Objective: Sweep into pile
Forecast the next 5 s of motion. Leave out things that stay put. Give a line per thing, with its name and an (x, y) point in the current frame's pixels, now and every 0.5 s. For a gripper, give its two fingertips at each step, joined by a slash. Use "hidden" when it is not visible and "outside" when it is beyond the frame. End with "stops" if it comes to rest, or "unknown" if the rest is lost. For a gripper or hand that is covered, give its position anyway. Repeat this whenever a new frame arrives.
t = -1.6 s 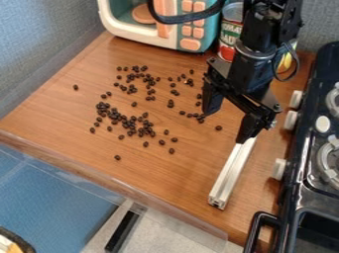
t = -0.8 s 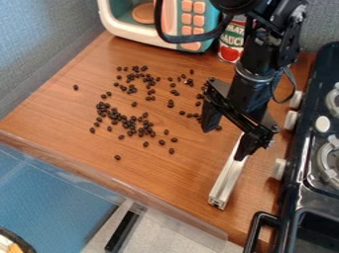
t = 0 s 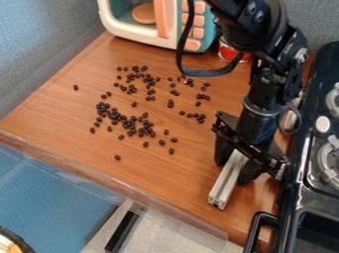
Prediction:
silver aluminum bar: (234, 166) (233, 161) (232, 153) (232, 140) (223, 128) (203, 118) (176, 109) (148, 104) (110, 106) (92, 109) (118, 115)
black beans: (146, 106) (146, 106) (146, 106) (146, 106) (145, 105) (144, 105) (139, 104) (132, 103) (117, 103) (108, 103) (106, 103)
black robot gripper: (219, 164)/(243, 183) (222, 159)/(242, 174) (224, 152)/(241, 164) (223, 140)/(241, 151) (215, 129)/(232, 139) (196, 118)/(212, 127) (169, 109)/(186, 116) (140, 105)/(158, 110) (101, 106)/(119, 110) (84, 110)/(102, 113) (110, 114)/(128, 119)

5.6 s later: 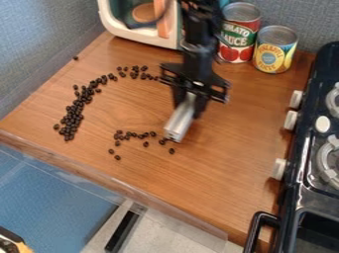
silver aluminum bar: (185, 113) (210, 103) (235, 93) (197, 86) (169, 83) (147, 90) (126, 101) (114, 106) (150, 98) (197, 120) (200, 130)
black beans: (106, 103) (106, 103) (106, 103) (105, 103) (102, 103) (99, 104) (95, 105) stops
black robot gripper: (179, 113)/(197, 118) (202, 105)/(220, 110) (225, 97)/(244, 101) (188, 91)/(207, 93) (161, 89)/(179, 87) (138, 96)/(157, 93) (117, 110)/(136, 106) (106, 114)/(124, 109) (141, 106)/(161, 102) (187, 123)/(207, 125) (190, 132)/(210, 136)

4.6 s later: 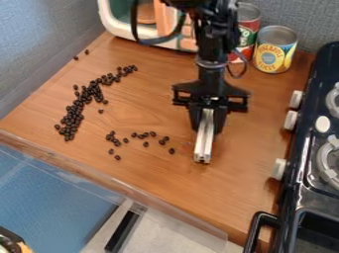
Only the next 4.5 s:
silver aluminum bar: (207, 128) (198, 130) (181, 131) (147, 124) (114, 113) (111, 104) (127, 97) (140, 95) (154, 94) (165, 92)
black beans: (94, 106) (94, 106) (93, 106) (91, 105) (87, 104) stops
black robot gripper: (197, 130)/(217, 134) (188, 132)/(208, 137) (172, 132)/(191, 137) (138, 125)/(157, 129) (106, 113)/(124, 119) (103, 104)/(121, 110) (119, 97)/(138, 104) (128, 89)/(152, 100) (137, 82)/(167, 96) (144, 76)/(179, 93)

